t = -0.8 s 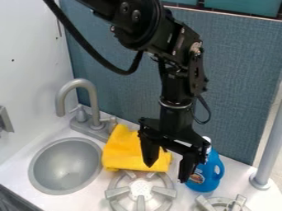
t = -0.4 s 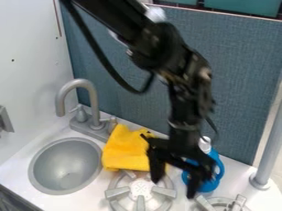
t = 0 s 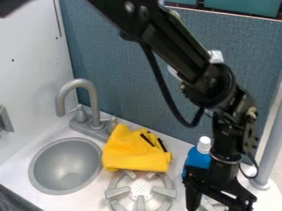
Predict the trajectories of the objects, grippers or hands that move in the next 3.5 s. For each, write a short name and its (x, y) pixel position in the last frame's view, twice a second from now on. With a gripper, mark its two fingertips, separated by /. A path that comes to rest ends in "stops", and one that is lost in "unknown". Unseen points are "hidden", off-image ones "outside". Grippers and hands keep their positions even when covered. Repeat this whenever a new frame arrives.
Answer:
gray toy mouse: hidden hidden hidden (212, 207) (159, 190) (126, 194) (125, 200) (127, 201)
black robot gripper: (191, 209)/(232, 209) (208, 209)/(244, 209) (218, 209)/(240, 209) (200, 209)/(227, 209) (149, 191)/(173, 193) (116, 189)/(137, 193) (123, 189)/(150, 193) (132, 186)/(166, 190)

